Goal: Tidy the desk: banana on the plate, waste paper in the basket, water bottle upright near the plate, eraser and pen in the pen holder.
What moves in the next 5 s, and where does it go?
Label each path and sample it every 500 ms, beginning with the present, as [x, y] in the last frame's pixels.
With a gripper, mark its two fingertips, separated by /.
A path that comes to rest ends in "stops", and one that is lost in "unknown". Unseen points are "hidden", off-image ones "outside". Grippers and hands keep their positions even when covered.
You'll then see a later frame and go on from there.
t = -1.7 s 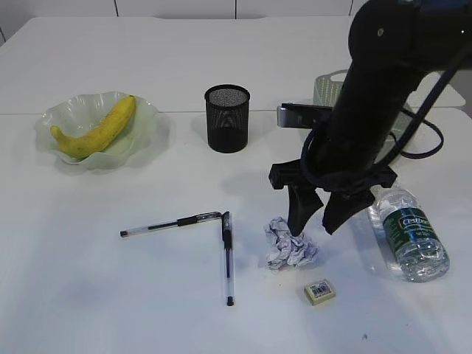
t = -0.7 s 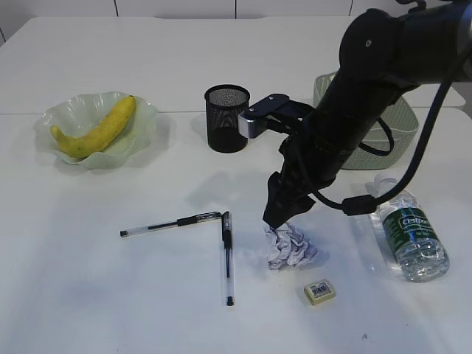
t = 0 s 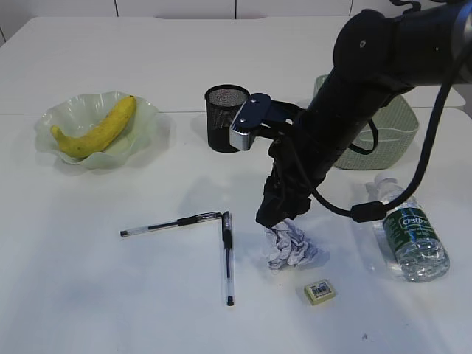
crumpled paper ball: [291, 245] [291, 245] [291, 245] [291, 245] [291, 245] [291, 246] [290, 248] [287, 250] [276, 228] [255, 162] [255, 122]
robot's right gripper: [263, 222]/[269, 200] [275, 218]/[276, 193] [269, 218]/[270, 194] [272, 230]/[272, 205] [282, 233]/[279, 208] [281, 245]/[278, 220] [278, 248]/[276, 226] [275, 238]/[275, 236] [266, 215]/[266, 214] [242, 139]/[242, 138] [248, 93]/[248, 93]

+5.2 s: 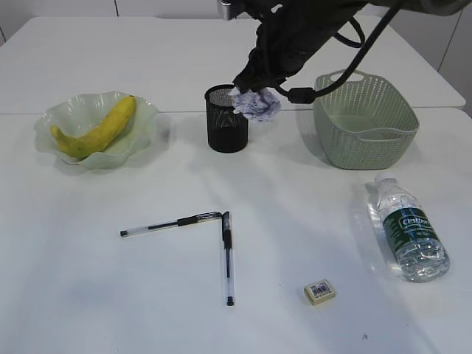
crumpled paper ball: [255, 103] [296, 90] [340, 77] [377, 72] [369, 84] [365, 91] [361, 100] [355, 117] [353, 124] stops
robot's right gripper: [257, 83]/[257, 83] [301, 67]/[302, 67] [350, 60]/[350, 60] [385, 56]/[386, 56] [377, 69]/[378, 69] [375, 67]/[376, 67] [367, 89]/[371, 88] [358, 92]/[373, 89] [379, 78]/[398, 75] [362, 67]/[382, 69] [367, 27]/[388, 29]

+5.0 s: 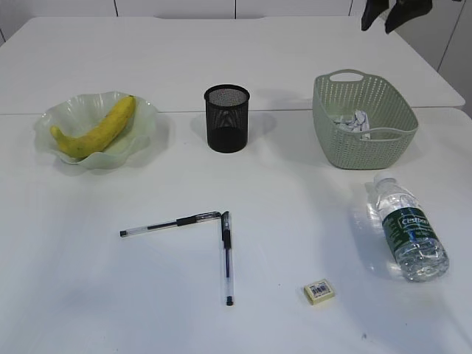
water bottle with green label: [410, 229] [410, 229] [410, 229] [410, 229] [410, 229] [410, 229] [410, 229] [410, 230] [411, 230] [411, 231] [405, 221]
robot's right gripper: [368, 23]/[389, 25] [390, 26]/[413, 26] [403, 74]/[427, 74] [394, 144]/[429, 144] [389, 176]/[435, 175] [384, 197]/[428, 196] [386, 212]/[429, 209] [385, 216]/[428, 212] [381, 217]/[423, 213] [381, 221]/[421, 218] [388, 219]/[414, 217]

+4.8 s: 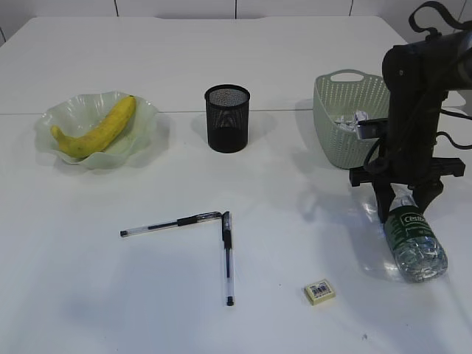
crumpled paper ball: [353, 125] hidden hidden hidden [348, 117] stops
water bottle with green label: [412, 231] [392, 199] [373, 168] [347, 168] [319, 169] [293, 138] [267, 98] [240, 57] [216, 32] [180, 6] hidden
green plastic basket: [365, 121] [361, 116] [358, 111] stops
robot's right gripper: [388, 219]/[414, 217] [377, 207]/[403, 206] [356, 154]/[380, 155] [332, 151]/[355, 156] [292, 154]/[315, 156] [277, 92]/[299, 94] [228, 14]/[246, 19] outside/[226, 2] outside outside outside

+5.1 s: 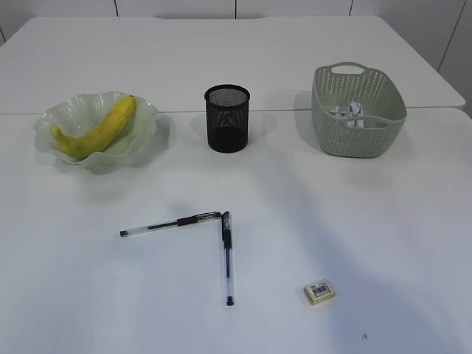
robot's left gripper: outside outside outside [71, 37]/[72, 37] [72, 27]/[72, 26] outside outside stops

